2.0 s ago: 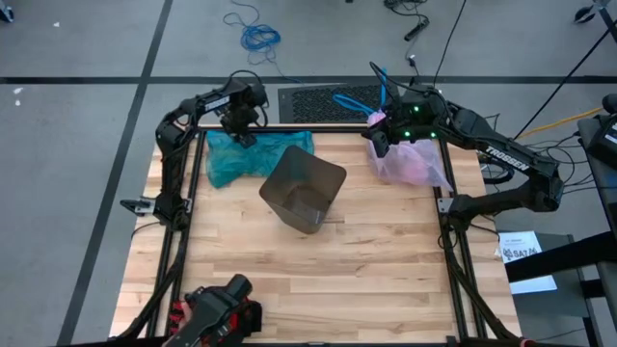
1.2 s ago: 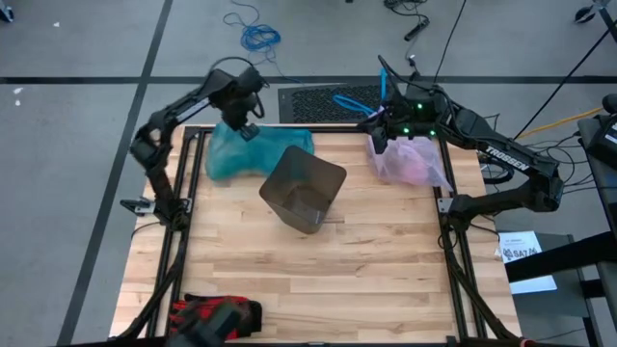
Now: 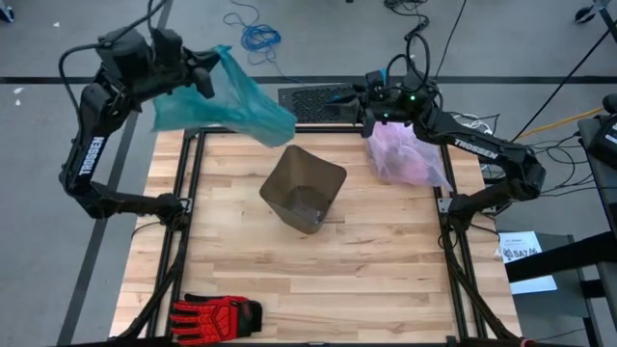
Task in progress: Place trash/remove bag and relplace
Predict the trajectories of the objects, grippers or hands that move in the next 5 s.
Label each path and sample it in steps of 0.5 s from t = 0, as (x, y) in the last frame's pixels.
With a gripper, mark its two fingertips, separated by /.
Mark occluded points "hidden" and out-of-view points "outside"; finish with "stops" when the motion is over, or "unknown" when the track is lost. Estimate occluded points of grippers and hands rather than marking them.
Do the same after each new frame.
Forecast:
teal plastic trash bag: (226, 104) (274, 115) (294, 162) (295, 168) (295, 175) (296, 181) (295, 180) (293, 181) (289, 184) (286, 185) (296, 172)
robot's left gripper: (222, 55)/(222, 55) (251, 84)/(251, 84) (267, 126)/(267, 126) (282, 142)/(282, 142) (291, 143)/(291, 143) (302, 144)/(302, 144) (295, 141)/(295, 141) (284, 143)/(284, 143) (266, 137)/(266, 137) stops
robot's right gripper: (325, 105)/(325, 104) (328, 98)/(327, 93) (333, 88)/(334, 86) (319, 128)/(316, 125) (312, 138)/(308, 132) (290, 129)/(290, 128) (302, 99)/(302, 99) (322, 115)/(321, 112) (302, 134)/(292, 128) (280, 142)/(277, 140) (297, 95)/(297, 95)

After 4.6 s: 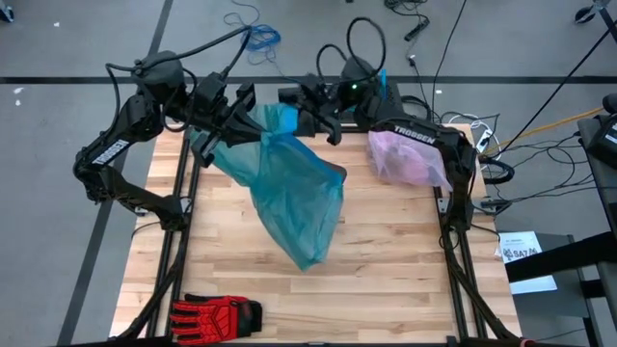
teal plastic trash bag: (286, 182) (298, 170) (305, 158) (313, 153) (319, 153) (308, 150) (308, 147) (322, 149) (336, 141) (349, 126) (342, 129)
robot's left gripper: (268, 136)/(268, 136) (269, 134)/(269, 134) (277, 108)/(274, 117) (278, 100)/(275, 115) (269, 79)/(268, 95) (302, 93)/(301, 102) (325, 109)/(325, 109) (315, 103)/(315, 103) (262, 166)/(262, 166) (288, 175)/(288, 175) (277, 161)/(277, 161)
robot's right gripper: (278, 133)/(277, 132) (303, 90)/(303, 90) (321, 81)/(321, 81) (334, 74)/(334, 74) (338, 74)/(338, 74) (328, 75)/(328, 75) (337, 72)/(337, 72) (351, 84)/(351, 84) (355, 70)/(355, 70) (361, 61)/(361, 61) (353, 67)/(353, 67)

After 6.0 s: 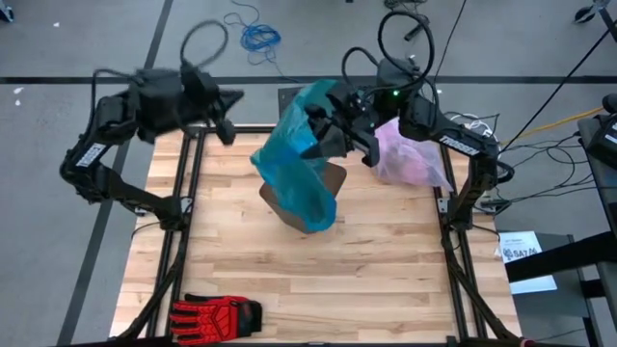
teal plastic trash bag: (299, 159) (298, 157) (296, 164) (295, 173) (297, 179) (298, 181) (295, 179) (296, 181) stops
robot's left gripper: (242, 95)/(242, 95) (280, 60)/(280, 60) (319, 88)/(319, 88) (317, 152)/(317, 152) (309, 171)/(309, 171) (301, 179)/(301, 179) (299, 158)/(299, 158) (323, 169)/(323, 169) (312, 181)/(312, 181) (313, 161)/(313, 161) (331, 171)/(331, 171)
robot's right gripper: (301, 154)/(301, 154) (301, 160)/(301, 160) (301, 160)/(301, 160) (303, 155)/(303, 155) (315, 148)/(315, 148) (318, 153)/(318, 153) (313, 166)/(313, 166) stops

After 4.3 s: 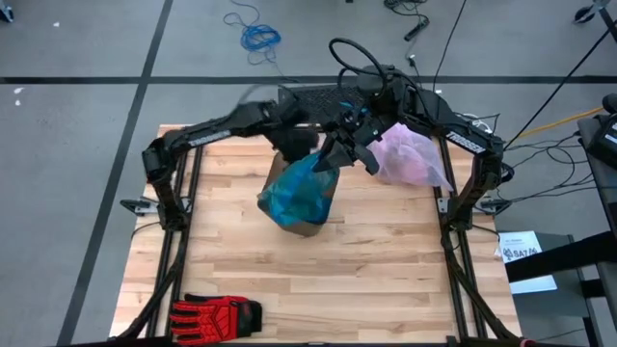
teal plastic trash bag: (298, 190) (297, 187) (297, 184) (296, 182) (296, 180) (297, 178) (298, 179) (296, 174) (296, 173) (296, 171) (298, 167)
robot's left gripper: (314, 175)/(314, 175) (327, 162)/(327, 162) (316, 178)/(316, 178) (303, 148)/(303, 148) (271, 107)/(271, 107) (247, 94)/(247, 94) (252, 125)/(252, 125) (259, 132)/(259, 132) (261, 130)/(261, 130) (260, 133)/(260, 133) (287, 139)/(287, 139)
robot's right gripper: (313, 170)/(313, 170) (313, 169)/(313, 169) (313, 169)/(313, 169) (313, 171)/(313, 171) (311, 156)/(311, 156) (308, 150)/(308, 150) (309, 151)/(309, 151) (307, 131)/(309, 127) (322, 140)/(325, 134) (305, 158)/(308, 151) (308, 132)/(308, 132)

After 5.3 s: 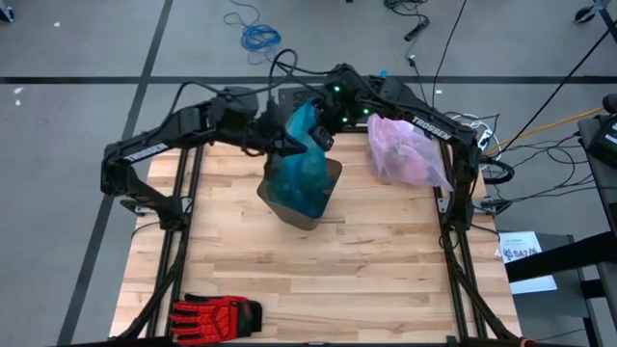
teal plastic trash bag: (299, 164) (302, 161) (304, 160) (306, 159) (308, 159) (305, 157) (302, 160) (301, 171) (296, 179) (304, 175) (303, 174)
robot's left gripper: (305, 150)/(305, 150) (301, 151)/(301, 151) (282, 146)/(282, 146) (288, 163)/(289, 165) (287, 152)/(294, 160) (291, 160)/(292, 160) (267, 157)/(267, 157) (265, 167)/(265, 167) (258, 171)/(258, 171) (266, 170)/(266, 170) (269, 159)/(269, 159)
robot's right gripper: (309, 132)/(309, 132) (315, 128)/(315, 128) (323, 128)/(323, 128) (320, 126)/(320, 126) (320, 127)/(320, 127) (320, 127)/(320, 127) (331, 138)/(331, 138) (343, 158)/(343, 158) (344, 172)/(344, 172) (353, 160)/(354, 158) (329, 156)/(328, 149)

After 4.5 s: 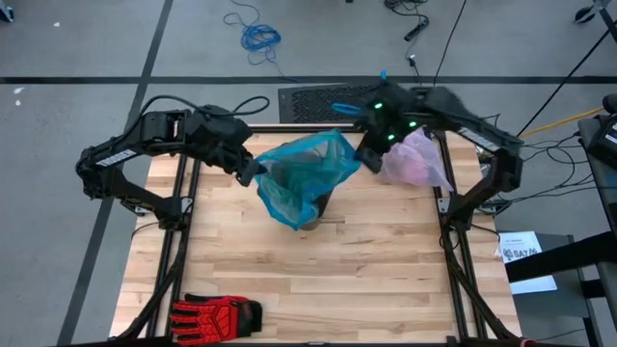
teal plastic trash bag: (304, 175) (303, 174) (306, 173) (300, 177) (295, 186) stops
robot's left gripper: (266, 170)/(266, 170) (269, 159)/(269, 159) (273, 153)/(273, 153) (262, 150)/(262, 150) (255, 168)/(255, 168) (257, 181)/(257, 181) (257, 191)/(257, 191) (258, 190)/(263, 193) (253, 185)/(261, 190) (234, 161)/(243, 169) (272, 183)/(273, 184)
robot's right gripper: (353, 160)/(354, 158) (329, 156)/(328, 149) (289, 163)/(289, 163) (301, 180)/(301, 180) (313, 197)/(313, 197) stops

